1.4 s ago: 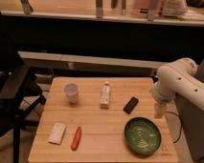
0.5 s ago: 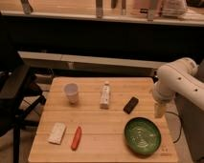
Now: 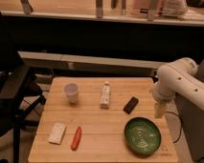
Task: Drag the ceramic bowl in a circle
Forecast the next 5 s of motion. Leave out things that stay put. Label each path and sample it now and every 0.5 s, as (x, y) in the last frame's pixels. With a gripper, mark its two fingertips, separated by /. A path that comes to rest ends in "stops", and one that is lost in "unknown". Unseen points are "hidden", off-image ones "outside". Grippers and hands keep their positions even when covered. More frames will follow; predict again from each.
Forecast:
robot's right gripper: (158, 117)/(152, 94) (158, 117)/(152, 94) (158, 122)/(150, 99) (157, 125)/(148, 102) (154, 127)/(143, 105) (150, 128)/(140, 106) (151, 129)/(141, 107) (151, 129)/(141, 108) (151, 129)/(141, 109) stops

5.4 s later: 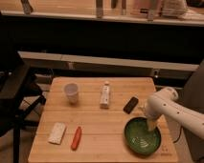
robot's right gripper: (150, 130)/(140, 110) (150, 130)/(139, 110) (150, 130)/(139, 110) (150, 130)/(138, 110) (149, 130)/(138, 111) (149, 130)/(137, 111) (148, 130)/(136, 111) (148, 130)/(136, 112) (147, 130)/(135, 112) stops

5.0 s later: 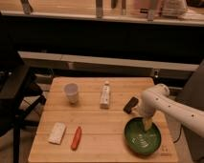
green ceramic bowl: (142, 136) (142, 136) (142, 136) (142, 136) (142, 135) (142, 132) (141, 128) (138, 127) (136, 127) (137, 129) (142, 130)
robot's right gripper: (146, 129)/(134, 111) (146, 129)/(133, 111) (144, 128)/(132, 111) (141, 125)/(132, 112) (142, 124)/(130, 109) (138, 120)/(132, 112) (134, 115)/(132, 113) (127, 114)/(126, 113) (123, 115)/(122, 114) (125, 116)/(124, 115) (131, 117)/(130, 116)

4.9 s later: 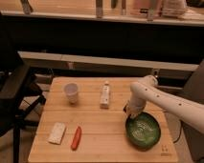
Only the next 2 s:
green ceramic bowl: (143, 130) (139, 130) (135, 130) (139, 130) (145, 133)
robot's right gripper: (131, 117)/(130, 116) (126, 115)/(125, 114) (123, 117)/(122, 116) (126, 117)/(125, 116) (133, 120)/(132, 119)

